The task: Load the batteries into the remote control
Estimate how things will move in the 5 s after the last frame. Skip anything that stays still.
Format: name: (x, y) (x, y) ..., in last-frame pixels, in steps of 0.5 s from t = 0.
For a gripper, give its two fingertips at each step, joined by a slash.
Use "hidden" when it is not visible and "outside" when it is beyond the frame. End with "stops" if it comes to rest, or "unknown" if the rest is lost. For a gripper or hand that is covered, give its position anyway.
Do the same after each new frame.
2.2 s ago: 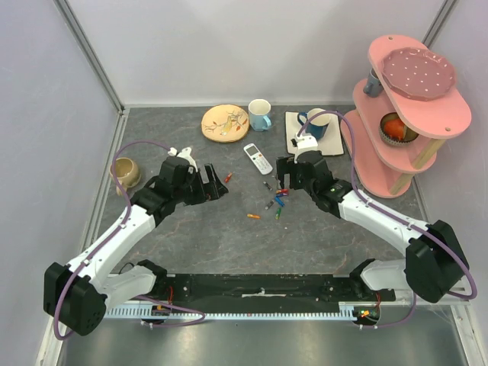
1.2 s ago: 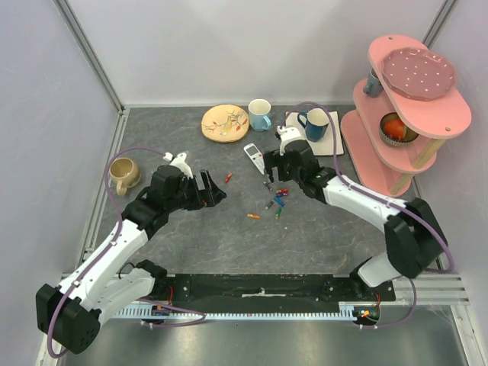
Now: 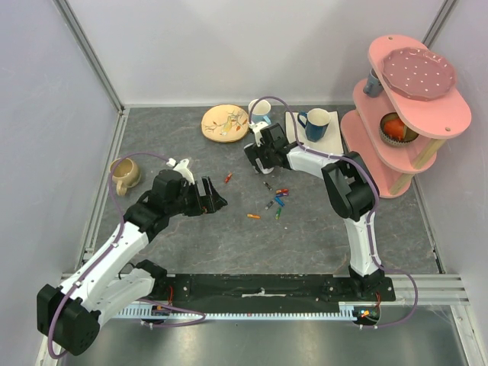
white remote control: (258, 159) (260, 160) (258, 167) (244, 188) (238, 201) (240, 207) stops
robot's left gripper: (206, 206)/(226, 202) (206, 206)/(226, 202) (205, 203)/(224, 199) (196, 198)/(214, 190) (189, 202)/(205, 193) (189, 203)/(206, 194) (189, 206)/(209, 196) (199, 205)/(219, 196) (228, 198)/(252, 194) (228, 201)/(250, 200) (231, 201)/(248, 201)
robot's right gripper: (256, 168)/(273, 158) (259, 166)/(269, 161) (251, 170)/(263, 166) (245, 198)/(258, 197) (235, 206)/(248, 208) (236, 211)/(249, 213) (232, 209)/(250, 209) (253, 195)/(279, 191) (281, 202)/(307, 196) stops

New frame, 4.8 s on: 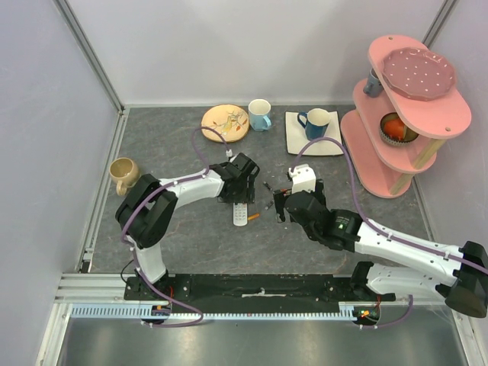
white remote control: (240, 208) (239, 207) (240, 181) (232, 184) (234, 186) (235, 188) (236, 189) (241, 188) (253, 183) (258, 186) (255, 188)
white battery cover: hidden hidden hidden (237, 201) (238, 202) (239, 203) (240, 206) (245, 203) (256, 193) hidden hidden
robot's left gripper: (230, 202)/(249, 202) (234, 201)/(246, 201) (236, 174)/(248, 174) (231, 176)/(234, 175) (235, 174)/(233, 176) (237, 177)/(236, 178) (238, 178)/(237, 179) (237, 173)/(235, 175) (228, 166)/(241, 164) (238, 183)/(255, 181) (249, 185)/(262, 184)
robot's right gripper: (279, 203)/(305, 196) (280, 204)/(306, 197) (277, 191)/(303, 186) (262, 185)/(276, 182) (251, 195)/(256, 190) (234, 206)/(238, 200) (232, 205)/(234, 201) (237, 211)/(240, 205) (261, 200)/(270, 191) (263, 204)/(273, 195) (261, 207)/(271, 198)

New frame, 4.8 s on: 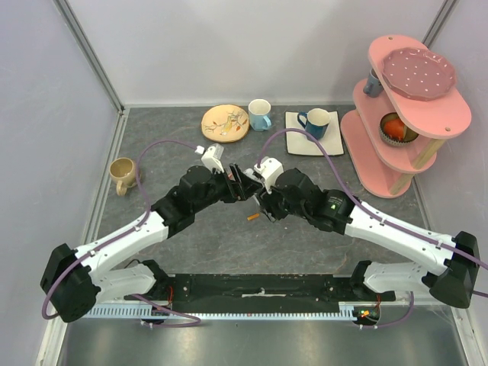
white remote control: (255, 188) (255, 188) (253, 193) (242, 198) (229, 201) (226, 201) (226, 198) stops
white battery cover: hidden hidden (257, 206) (249, 208) (237, 209) (234, 208) (235, 205) stops
robot's left gripper: (246, 186)/(261, 184) (256, 182)/(262, 181) (257, 183)/(261, 183) (240, 186)/(244, 187) (224, 195)/(229, 194) (223, 189)/(227, 189) stops
robot's right gripper: (261, 207)/(271, 197) (260, 208)/(270, 198) (255, 209)/(273, 192) (260, 202)/(283, 190) (260, 211)/(275, 207) (255, 207)/(262, 206) (250, 207)/(257, 206) (246, 206)/(251, 208) (242, 205)/(246, 206) stops

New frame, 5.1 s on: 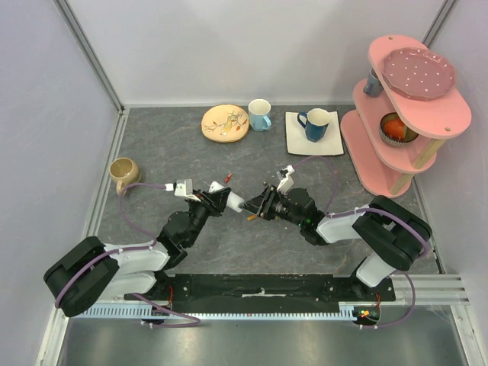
white remote control: (226, 197) (226, 198) (226, 198) (226, 198) (225, 198) (224, 198) (223, 199) (223, 201) (224, 202) (225, 205) (227, 208)
white battery cover: (236, 203) (235, 204) (235, 204) (235, 204) (234, 204) (233, 204) (233, 205) (232, 207) (232, 209) (234, 212) (236, 215)
robot's left gripper: (225, 187)/(229, 187) (225, 188)/(229, 188) (224, 189)/(228, 188) (224, 188)/(228, 188) (223, 188)/(227, 188) (222, 189)/(226, 189) (221, 189)/(225, 189) (220, 192)/(224, 191) (221, 193)/(225, 193) (223, 197)/(227, 196) (224, 198)/(228, 197)

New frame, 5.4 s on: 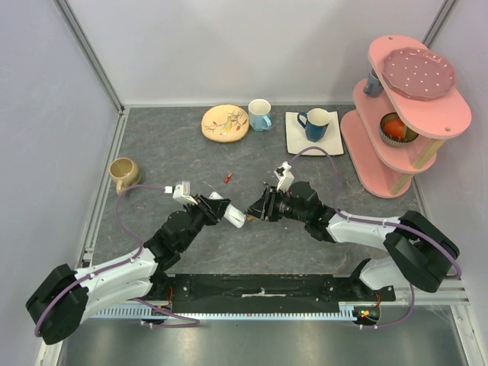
white remote control: (227, 210) (233, 211) (239, 211) (243, 213) (243, 214) (243, 214) (242, 214) (240, 213) (235, 220) (232, 225) (231, 227)
white battery cover: (236, 217) (241, 219) (245, 220) (248, 222) (249, 224) (249, 224) (253, 218) (258, 212) hidden hidden hidden
robot's left gripper: (225, 200)/(228, 199) (234, 200)/(237, 199) (244, 203)/(245, 202) (245, 204)/(246, 203) (244, 204)/(246, 203) (244, 204)/(246, 203) (244, 204)/(246, 203) (241, 202)/(243, 202) (235, 210)/(237, 209) (231, 213)/(232, 213) (232, 217)/(233, 216)
robot's right gripper: (244, 211)/(250, 211) (253, 206)/(263, 199) (255, 225)/(270, 211) (251, 229)/(264, 215) (251, 229)/(263, 217) (252, 229)/(259, 220) (253, 227)/(258, 222) (257, 222)/(262, 217) (308, 195)/(314, 194) (302, 203)/(308, 202) (297, 207)/(316, 204)

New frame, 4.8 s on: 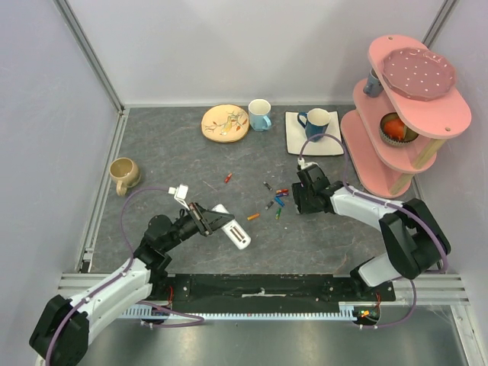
white remote control: (231, 226) (230, 227) (232, 226) (230, 225) (229, 227) (228, 229) (223, 231) (221, 233) stops
robot's left gripper: (231, 215)/(233, 215) (231, 217)/(232, 216) (233, 214)/(234, 213) (228, 210)/(228, 211) (232, 215)/(232, 216) (232, 217)/(233, 220) (222, 219)/(224, 219) (219, 223)/(222, 222) stops
robot's right gripper: (298, 210)/(313, 207) (288, 198)/(307, 194) (276, 199)/(297, 193) (271, 207)/(288, 202) (259, 213)/(274, 205) (258, 213)/(274, 205) (252, 214)/(267, 206) (247, 222)/(263, 211) (248, 220)/(263, 210) (248, 219)/(260, 211) (251, 217)/(260, 211)

